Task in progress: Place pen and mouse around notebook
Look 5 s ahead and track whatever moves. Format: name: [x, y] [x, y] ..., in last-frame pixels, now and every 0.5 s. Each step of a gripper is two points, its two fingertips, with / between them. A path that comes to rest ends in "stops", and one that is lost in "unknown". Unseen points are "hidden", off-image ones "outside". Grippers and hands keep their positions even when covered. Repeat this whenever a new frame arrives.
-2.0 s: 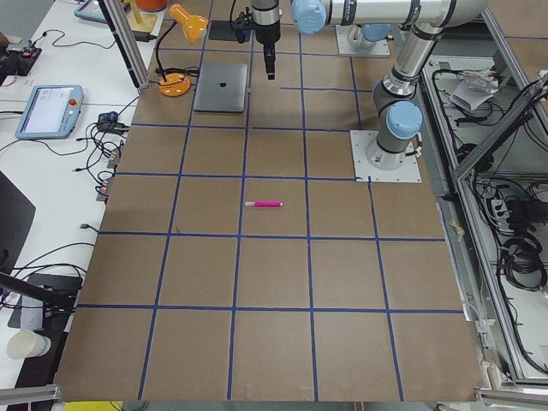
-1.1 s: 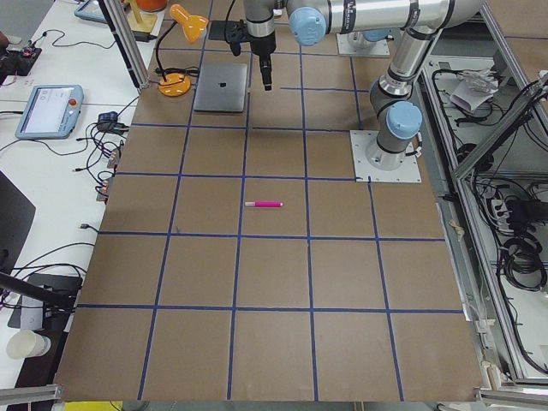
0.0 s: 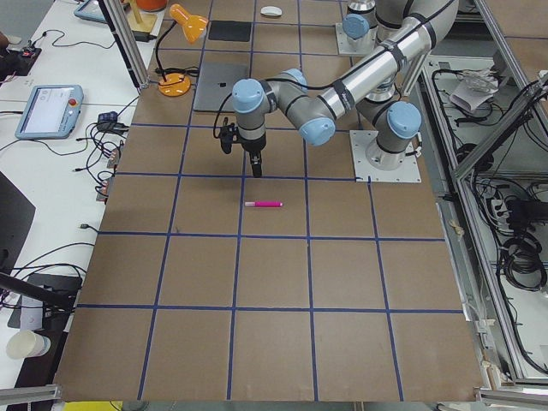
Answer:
pink pen: [264, 204] [264, 204] [264, 204] [264, 204] [264, 204] [260, 198] [257, 191] [255, 169] [256, 135] [256, 100] [264, 85]
white computer mouse: [271, 11] [271, 11] [271, 11] [271, 11] [271, 11] [260, 8] [248, 4] [240, 8] [236, 18] [232, 28] [232, 29]
robot's left gripper: [258, 177]/[256, 155] [258, 199]/[257, 178] [259, 206]/[258, 185] [257, 211]/[256, 191] [258, 209]/[257, 196] [258, 206]/[258, 201] [255, 201]/[254, 197] [245, 175]/[243, 172] [245, 135]/[242, 132] [256, 105]/[253, 103] [265, 90]/[262, 89]
robot's right gripper: outside [269, 8]/outside [270, 14]/[269, 5] [273, 16]/[272, 6] [272, 17]/[271, 8] [269, 12]/[268, 5] [253, 6]/outside [235, 21]/[236, 14] [232, 32]/[232, 25] [232, 35]/[233, 26] [226, 24]/[227, 13]

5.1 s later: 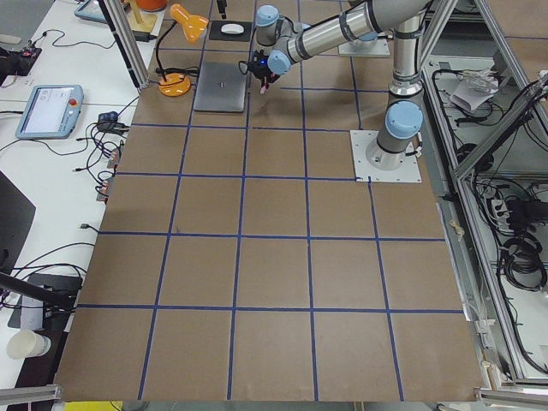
robot's left gripper: [267, 89]/[264, 87] [273, 88]/[269, 88] [270, 89]/[267, 88] [268, 89]/[265, 89] [271, 90]/[261, 87] [264, 91]/[250, 79] [249, 84]/[242, 68] [249, 78]/[246, 61] [256, 83]/[257, 67] [260, 81]/[260, 64] [262, 80]/[262, 63]
robot's right gripper: [226, 21]/[226, 10] [231, 9]/outside outside outside outside outside outside outside outside stops

